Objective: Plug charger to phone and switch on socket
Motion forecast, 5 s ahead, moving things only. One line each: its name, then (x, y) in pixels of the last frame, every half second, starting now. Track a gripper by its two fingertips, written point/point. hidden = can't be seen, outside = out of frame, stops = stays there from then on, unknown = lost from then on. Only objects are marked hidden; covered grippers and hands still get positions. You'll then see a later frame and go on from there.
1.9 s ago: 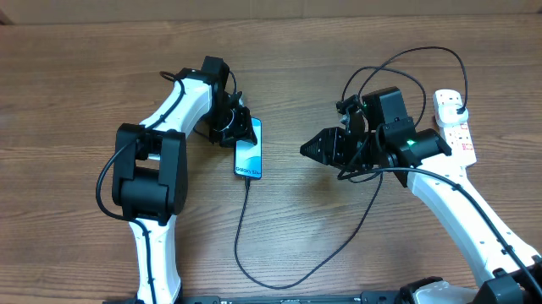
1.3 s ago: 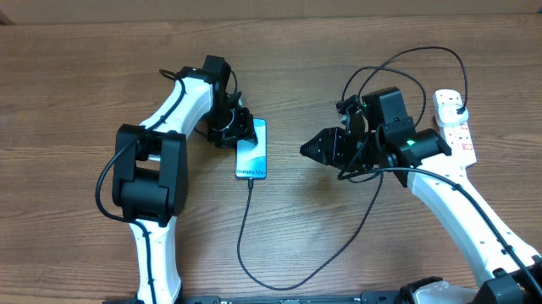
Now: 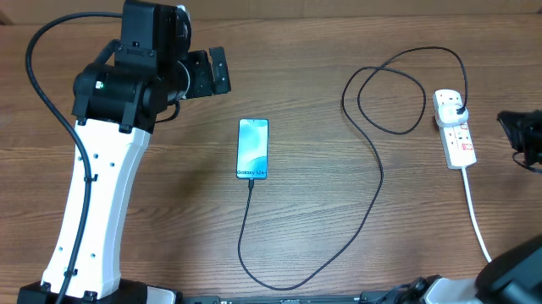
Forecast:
right gripper: (497, 117)/(498, 114) (491, 123)/(493, 120) (469, 121)/(471, 118) (465, 125)/(465, 122) (463, 125)/(464, 123) (462, 126)/(463, 123) (460, 126)/(461, 124) (464, 129)/(464, 127) (472, 135)/(473, 132) (439, 138)/(440, 134) (405, 141)/(407, 135)

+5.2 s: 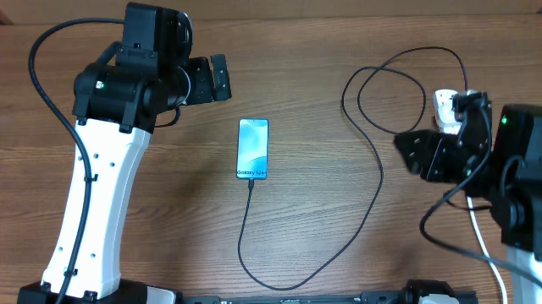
left gripper: (227, 84)/(229, 95) (227, 84)/(229, 95) (227, 84)/(229, 95) (227, 84)/(229, 95) (227, 84)/(229, 95) (227, 84)/(229, 95) (227, 85)/(229, 96) (216, 96)/(225, 108) (190, 124)/(216, 137) (164, 151)/(208, 166) (157, 168)/(206, 183)
right gripper: (394, 142)/(395, 136) (386, 136)/(410, 129) (378, 129)/(424, 121) (373, 147)/(426, 133) (369, 169)/(417, 155) (364, 178)/(409, 164) stops

